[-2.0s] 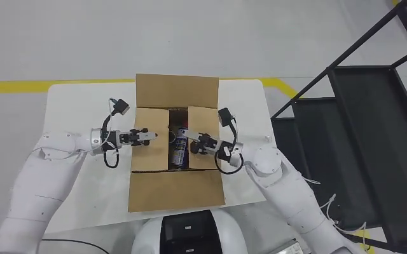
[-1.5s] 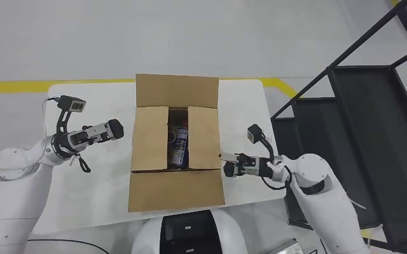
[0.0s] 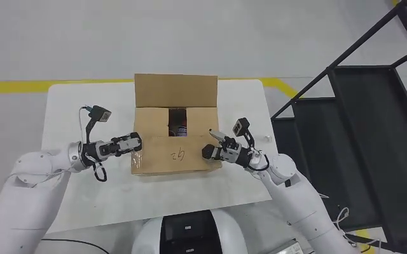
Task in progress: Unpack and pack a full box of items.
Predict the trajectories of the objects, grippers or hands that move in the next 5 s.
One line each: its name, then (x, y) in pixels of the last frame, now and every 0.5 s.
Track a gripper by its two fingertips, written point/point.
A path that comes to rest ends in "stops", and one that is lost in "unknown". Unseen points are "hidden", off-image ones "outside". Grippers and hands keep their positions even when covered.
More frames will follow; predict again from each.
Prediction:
brown cardboard box: (177, 126) (177, 126) (177, 126) (177, 126) (177, 126) (176, 135) (176, 141) stops
robot's left gripper: (144, 140)/(137, 142) (148, 146)/(150, 145) (147, 148)/(150, 147) (146, 144)/(151, 142) (144, 142)/(148, 139) (142, 144)/(146, 141) (142, 141)/(146, 138) (137, 134)/(137, 124) (138, 137)/(144, 122) stops
robot's right gripper: (212, 129)/(203, 152) (214, 100)/(210, 112) (213, 90)/(216, 98) (220, 80)/(227, 88) (207, 84)/(218, 90) (217, 79)/(214, 88) (211, 107)/(211, 114) (208, 110)/(212, 116) (214, 106)/(218, 113) (235, 106)/(231, 120) (232, 136)/(231, 155)

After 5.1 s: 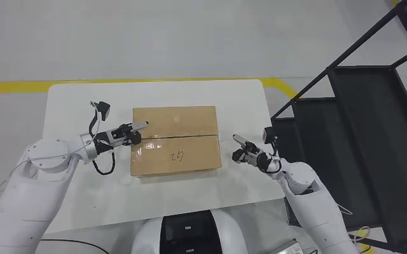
clear packing tape strip: (244, 137) (244, 137) (244, 137) (240, 131) (229, 126) (214, 123) (205, 121) (201, 122) (192, 130) (185, 137) (181, 138)
robot's left gripper: (138, 136)/(147, 122) (138, 136)/(147, 122) (138, 136)/(147, 122) (138, 136)/(147, 122) (138, 136)/(147, 122) (138, 136)/(147, 122) (133, 130)/(138, 116) (115, 130)/(118, 115) stops
robot's right gripper: (234, 135)/(233, 154) (248, 126)/(238, 147) (256, 123)/(244, 143) (251, 126)/(250, 127) (236, 107)/(236, 108) (211, 112)/(211, 112) (192, 120)/(192, 120) (183, 126)/(183, 126) (176, 129)/(176, 129) (164, 133)/(178, 136) (151, 138)/(167, 138)

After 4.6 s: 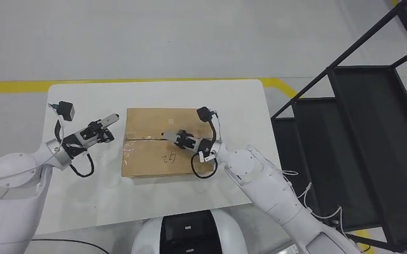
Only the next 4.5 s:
clear packing tape strip: (184, 138) (181, 139) (178, 139) (173, 141) (167, 142) stops
robot's left gripper: (114, 130)/(117, 116) (115, 132)/(119, 118) (116, 131)/(121, 117) (82, 124)/(78, 106) (78, 125)/(72, 107) (77, 125)/(71, 107) (70, 128)/(61, 109) stops
robot's right gripper: (163, 134)/(177, 137) (150, 138)/(167, 138) (155, 134)/(170, 134) (155, 135)/(170, 134) (127, 136)/(143, 137) (134, 129)/(149, 132) (147, 133)/(162, 137) (121, 137)/(139, 138) (103, 129)/(119, 131) (191, 95)/(187, 101)

